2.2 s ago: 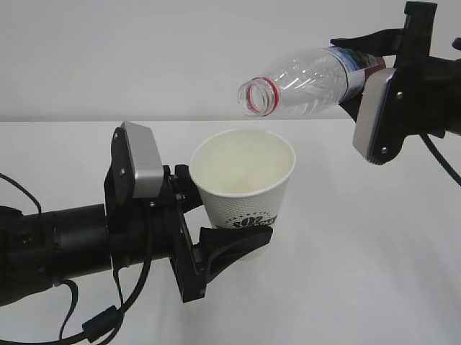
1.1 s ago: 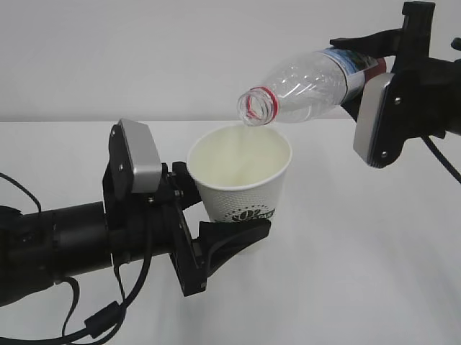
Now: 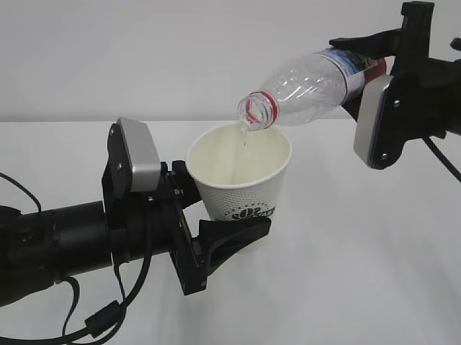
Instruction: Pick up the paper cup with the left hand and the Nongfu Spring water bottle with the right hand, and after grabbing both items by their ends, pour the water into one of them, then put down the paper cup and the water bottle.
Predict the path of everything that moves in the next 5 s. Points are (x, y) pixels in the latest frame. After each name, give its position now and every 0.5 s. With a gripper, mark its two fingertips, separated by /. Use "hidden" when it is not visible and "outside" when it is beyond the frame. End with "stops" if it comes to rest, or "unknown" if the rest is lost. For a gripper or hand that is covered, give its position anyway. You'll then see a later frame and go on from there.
white paper cup: (239, 180) (239, 180) (239, 180) (239, 180) (239, 181) (243, 190) (246, 198) stops
robot's left gripper: (244, 188)/(266, 225) (244, 188)/(266, 225) (244, 187)/(266, 225) (243, 188)/(266, 226) (243, 188)/(266, 226) (243, 188)/(266, 226) (249, 203)/(269, 245) stops

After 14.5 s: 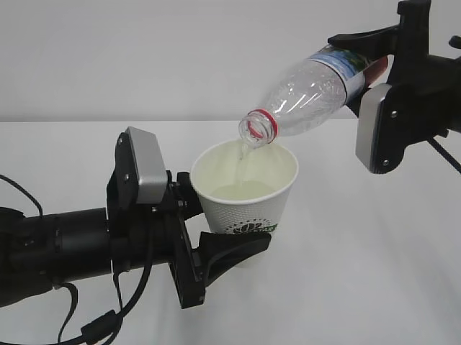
clear plastic water bottle: (318, 92) (318, 93) (318, 92) (318, 92) (318, 91) (318, 91) (319, 87) (319, 79) (322, 67) (326, 56) (332, 49)
robot's right gripper: (333, 86)/(334, 47) (333, 85)/(334, 47) (333, 85)/(334, 47) (334, 85)/(335, 46) (334, 84)/(335, 46) (334, 84)/(335, 46) (334, 84)/(335, 45) (332, 84)/(337, 44) (330, 85)/(340, 44) (329, 85)/(342, 44) (327, 84)/(344, 45)

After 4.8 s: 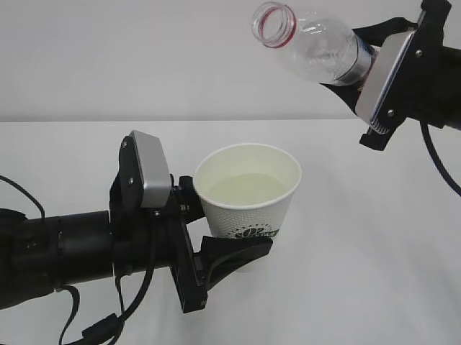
white paper cup: (246, 201) (246, 201) (246, 201) (246, 201) (246, 201) (246, 201) (246, 200) (243, 194) (227, 170) (209, 151) (181, 135)
clear plastic water bottle: (328, 50) (337, 48) (346, 46) (359, 51) (398, 77) (425, 94) (438, 109) (441, 107) (440, 108) (435, 113) (431, 112)
robot's left gripper: (248, 206)/(267, 244) (248, 206)/(267, 244) (248, 206)/(267, 244) (248, 206)/(267, 244) (248, 206)/(267, 244) (248, 206)/(267, 244) (248, 206)/(267, 244) (245, 200)/(265, 235) (230, 178)/(254, 205) (209, 158)/(236, 178) (182, 144)/(209, 161)
robot's right gripper: (328, 84)/(343, 44) (325, 83)/(346, 46) (327, 88)/(350, 57) (334, 101)/(361, 76) (364, 127)/(395, 111) (387, 139)/(420, 128) (403, 148)/(438, 139) (405, 146)/(440, 138) (405, 146)/(440, 138) (403, 150)/(438, 142) (396, 154)/(430, 146)

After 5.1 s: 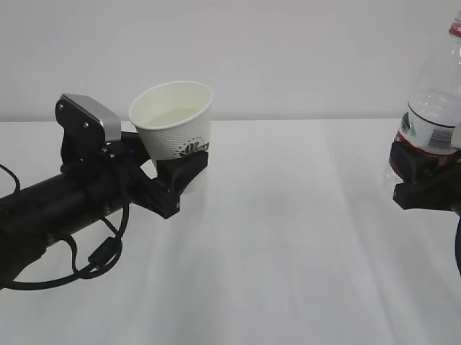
white paper cup: (174, 132) (144, 122) (114, 112) (80, 105) (46, 99) (28, 103) (22, 113) (34, 132) (42, 130) (51, 131) (61, 131)
robot's left gripper: (176, 141)/(204, 157) (144, 129)/(172, 142) (119, 123)/(147, 133) (82, 115)/(112, 121) (49, 111)/(81, 114) (22, 110)/(55, 111) (27, 130)/(58, 130) (35, 143)/(65, 143) (42, 133)/(71, 133) (53, 137)/(81, 137) (62, 142)/(88, 142)

